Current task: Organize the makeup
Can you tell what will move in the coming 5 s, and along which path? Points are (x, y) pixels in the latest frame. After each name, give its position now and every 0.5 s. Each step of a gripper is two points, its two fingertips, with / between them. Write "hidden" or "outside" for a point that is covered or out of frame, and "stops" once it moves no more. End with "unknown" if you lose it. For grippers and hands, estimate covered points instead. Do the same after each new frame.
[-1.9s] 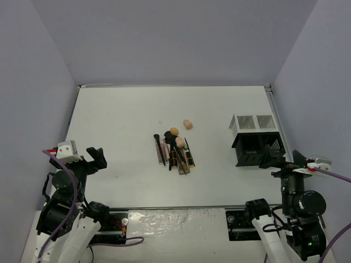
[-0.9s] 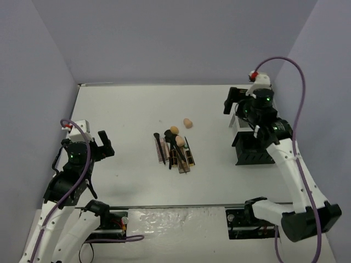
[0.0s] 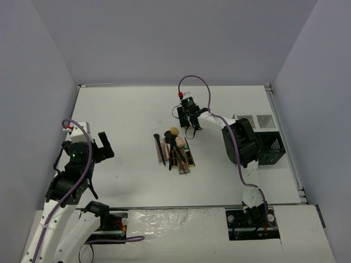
green cosmetic tube: (185, 146) (185, 146) (185, 146) (185, 146) (185, 146) (185, 146) (185, 146) (185, 146) (186, 146) (188, 145) (192, 143)
thin black liner brush: (190, 152) (190, 152) (190, 152) (190, 152) (190, 152) (190, 152) (190, 152) (190, 152) (190, 152) (193, 152) (197, 151)
robot's right gripper: (185, 123)/(191, 122) (200, 116)/(200, 116) (269, 121)/(270, 121) (276, 134)/(276, 134) (267, 135)/(277, 143) (231, 120)/(244, 124) (181, 135)/(191, 133) (178, 138)/(182, 137) (176, 140)/(181, 138) (182, 138)/(182, 138) (238, 115)/(238, 115)

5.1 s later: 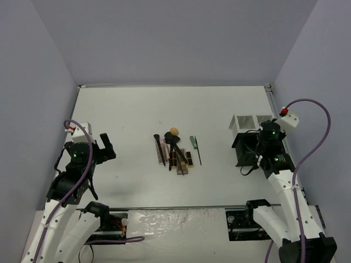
orange makeup sponge: (174, 131) (174, 131) (174, 131) (174, 131) (174, 131) (187, 124) (200, 115) hidden hidden hidden (270, 144)
robot's right gripper: (269, 131)/(269, 131) (276, 141)/(276, 141) (257, 127)/(268, 134) (190, 117)/(203, 115) (173, 125)/(183, 122) (172, 127)/(176, 126) (183, 115)/(183, 115) (262, 120)/(262, 120) (277, 135)/(277, 135) (265, 130)/(273, 137) (206, 124)/(214, 124)

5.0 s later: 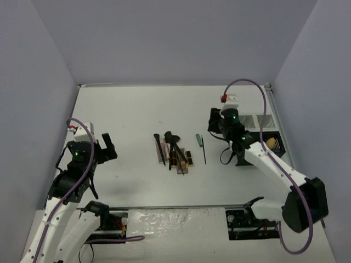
robot's right gripper: (212, 122)/(221, 122) (197, 135)/(204, 134) (196, 138)/(199, 138) (203, 123)/(205, 123) (250, 111)/(252, 112) (244, 114)/(253, 117) (207, 118)/(217, 118) (179, 151)/(186, 149) (164, 148)/(170, 146) (166, 149)/(169, 149) (204, 110)/(207, 110)

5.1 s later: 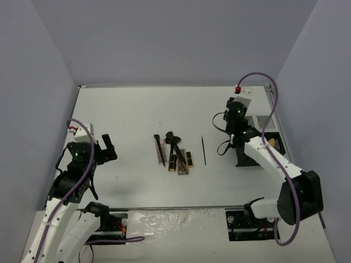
black and gold lipstick: (190, 159) (190, 159) (190, 159) (190, 159) (191, 159) (194, 160) hidden hidden hidden (242, 123) (242, 123)
robot's right gripper: (232, 109)/(235, 110) (251, 114)/(255, 115) (235, 112)/(244, 114) (189, 142)/(195, 141) (188, 155)/(194, 154) (194, 153)/(197, 152) (238, 113)/(241, 114) (250, 111)/(253, 112) (226, 108)/(235, 110) (179, 151)/(187, 150) (171, 159)/(179, 158)

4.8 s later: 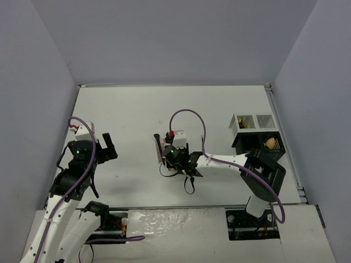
black and gold lipstick: (173, 163) hidden hidden hidden hidden hidden hidden (245, 125) stops
thin black liner brush: (203, 150) (203, 150) (203, 150) (203, 150) (203, 150) (203, 150) (203, 150) (203, 150) (203, 150) (204, 149) (208, 135)
robot's right gripper: (172, 159)/(180, 158) (170, 159)/(177, 158) (173, 158)/(176, 158) (194, 123)/(197, 123) (259, 110)/(262, 111) (251, 114)/(254, 115) (240, 111)/(252, 114) (203, 129)/(210, 128) (201, 146)/(205, 146) (202, 143)/(202, 143) (217, 119)/(217, 119)

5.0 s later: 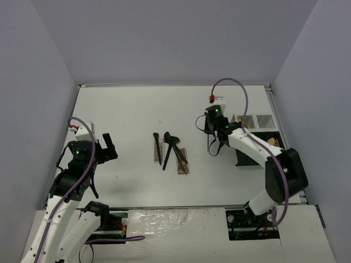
thin black liner brush: (208, 135) hidden hidden hidden (268, 121) stops
slim black makeup brush: (179, 160) (179, 160) (179, 160) (179, 160) (179, 160) (179, 160) (179, 160) (179, 160) (179, 160) (179, 160) (189, 142)
robot's right gripper: (210, 127)/(210, 127) (277, 99)/(277, 99) (283, 103)/(283, 103) (279, 107)/(279, 107) (263, 103)/(273, 108) (198, 112)/(209, 111) (176, 146)/(180, 143) (173, 153)/(176, 152) (177, 158)/(180, 157) (178, 158)/(178, 158) (178, 147)/(178, 147)

